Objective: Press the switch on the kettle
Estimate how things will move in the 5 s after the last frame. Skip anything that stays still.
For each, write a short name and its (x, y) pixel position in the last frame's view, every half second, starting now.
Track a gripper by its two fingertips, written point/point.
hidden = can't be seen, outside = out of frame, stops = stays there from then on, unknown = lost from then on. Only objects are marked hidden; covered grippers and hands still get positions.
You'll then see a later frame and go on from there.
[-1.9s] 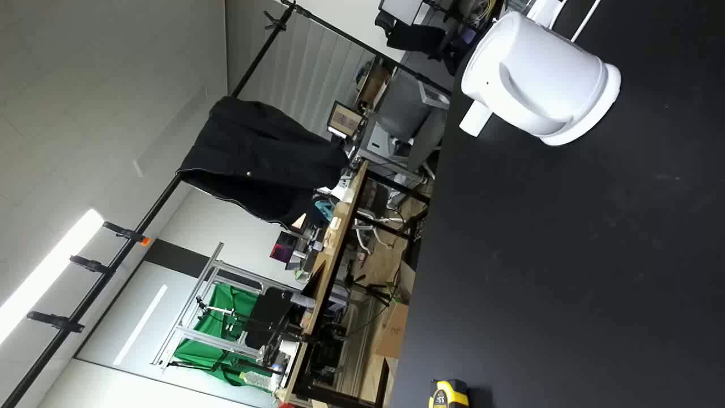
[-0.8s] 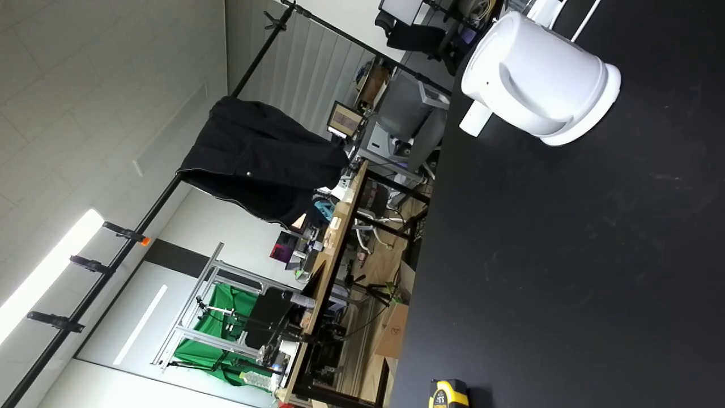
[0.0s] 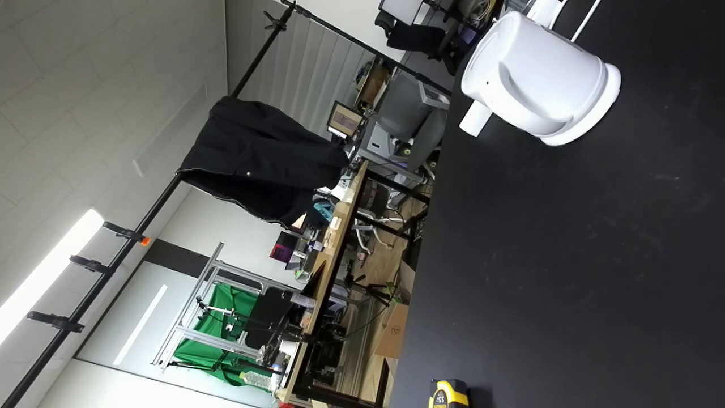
black robot gripper: outside (437, 6)/(436, 9) (438, 8)/(437, 11) (438, 8)/(437, 11) (452, 14)/(450, 18) (478, 36)/(476, 43) (494, 68)/(489, 78) (490, 84)/(485, 93) (488, 95)/(484, 104) (489, 98)/(485, 108) (492, 101)/(487, 112)

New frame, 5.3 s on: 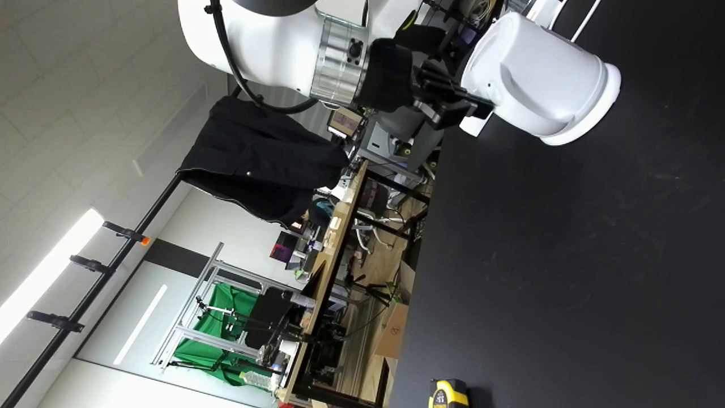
black robot gripper: (494, 104)/(489, 114) (509, 113)/(504, 123) (504, 101)/(499, 111) (494, 84)/(489, 94) (490, 73)/(485, 84) (494, 72)/(489, 83) (497, 70)/(493, 82) (498, 78)/(493, 89) (499, 83)/(495, 95) (501, 85)/(496, 96) (491, 83)/(486, 94)

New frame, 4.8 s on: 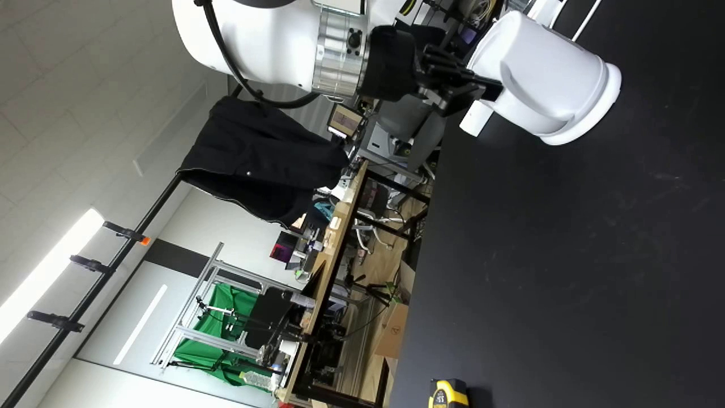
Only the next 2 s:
black robot gripper: (503, 85)/(497, 96) (474, 81)/(469, 92) (446, 76)/(441, 87) (438, 58)/(434, 70) (441, 52)/(437, 64)

